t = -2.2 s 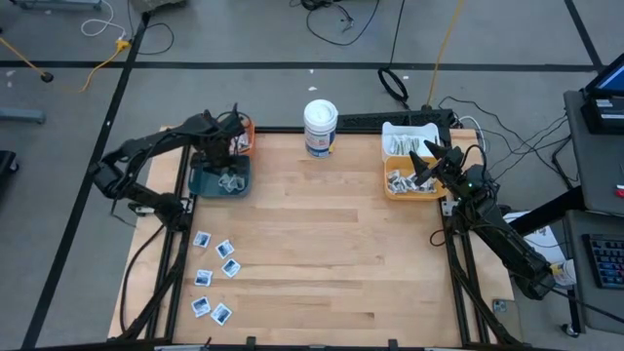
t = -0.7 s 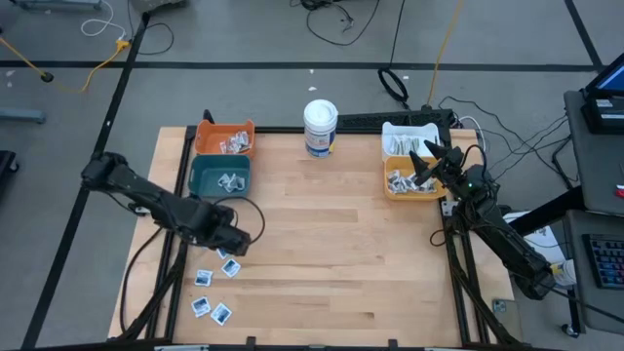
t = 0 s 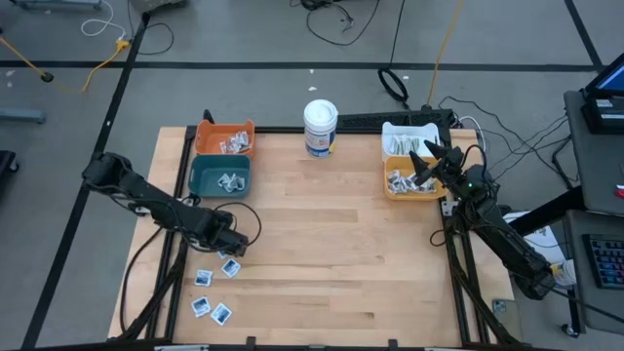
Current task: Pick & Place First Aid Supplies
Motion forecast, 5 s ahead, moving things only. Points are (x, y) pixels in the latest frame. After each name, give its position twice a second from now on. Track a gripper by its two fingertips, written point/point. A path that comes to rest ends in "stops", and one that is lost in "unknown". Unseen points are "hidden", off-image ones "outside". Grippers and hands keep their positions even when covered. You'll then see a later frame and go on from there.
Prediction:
white and blue wipe packet: (225, 249) (225, 250) hidden hidden hidden hidden hidden (225, 178) (225, 178) hidden (225, 178)
robot's left gripper: (218, 245)/(231, 249) (222, 246)/(230, 249) (226, 244)/(226, 245) (222, 233)/(222, 233) (222, 201)/(222, 202) (218, 181)/(219, 181) (223, 174)/(223, 174) (219, 177)/(229, 178) (220, 187)/(232, 187) (223, 218)/(235, 221) (211, 241)/(224, 244)

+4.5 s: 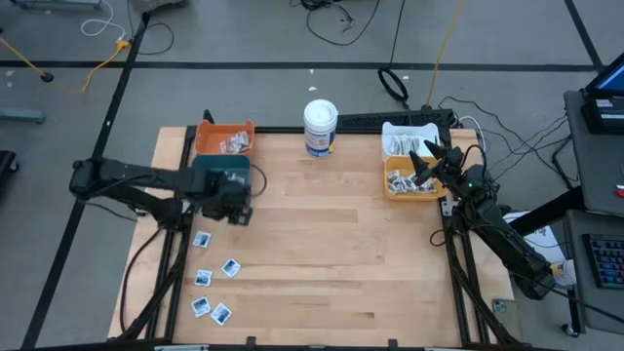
robot's left gripper: (223, 218)/(235, 221) (211, 241)/(224, 244) (196, 239)/(209, 242) (194, 238)/(206, 241) (201, 242)/(214, 243) (196, 240)/(209, 238) (201, 238)/(213, 235) (200, 247)/(207, 246) (200, 251)/(204, 251) (205, 251)/(205, 251) (215, 246)/(215, 246)

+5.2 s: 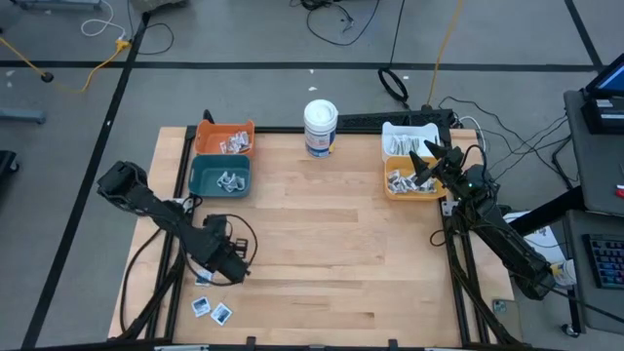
robot's left gripper: (216, 241)/(216, 241) (222, 206)/(222, 206) (225, 173)/(225, 173) (226, 174)/(226, 174) (222, 176)/(232, 177) (229, 193)/(244, 192) (233, 222)/(249, 222) (212, 263)/(228, 265) (200, 278)/(217, 281) (200, 280)/(216, 283) (196, 275)/(211, 279)

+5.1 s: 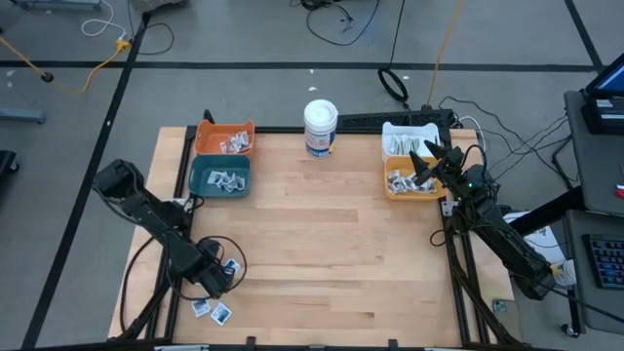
white and blue wipe packet: hidden hidden hidden hidden (218, 220) hidden (216, 169) (219, 172) (222, 176) hidden (222, 176)
robot's left gripper: (198, 276)/(213, 280) (212, 281)/(214, 282) (218, 278)/(219, 278) (218, 257)/(218, 257) (224, 218)/(224, 218) (217, 181)/(217, 181) (218, 168)/(218, 168) (222, 169)/(224, 169) (219, 172)/(233, 174) (224, 185)/(240, 189) (225, 225)/(241, 232)

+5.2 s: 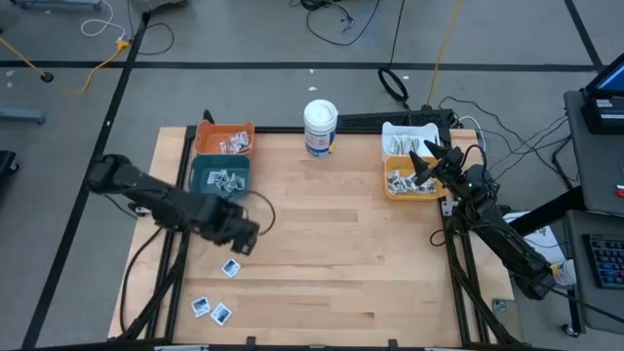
white and blue wipe packet: (231, 267) hidden hidden hidden hidden hidden hidden hidden (224, 181) (227, 179) (229, 177)
robot's left gripper: (220, 239)/(236, 246) (215, 263)/(232, 269) (219, 265)/(235, 272) (227, 268)/(239, 276) (233, 274)/(234, 274) (233, 271)/(234, 272) (223, 253)/(223, 253) (236, 208)/(236, 208) (224, 181)/(224, 181) (223, 175)/(224, 175) (221, 173)/(233, 173)

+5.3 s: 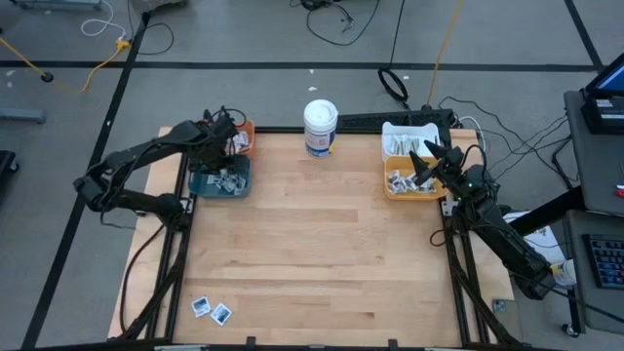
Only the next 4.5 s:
robot's left gripper: (222, 174)/(236, 174) (234, 205)/(248, 206) (222, 248)/(236, 251) (201, 284)/(215, 285) (197, 293)/(211, 296) (200, 305)/(214, 309) (203, 311)/(215, 315) (211, 313)/(212, 313) (208, 305)/(213, 307) (217, 296)/(226, 299)

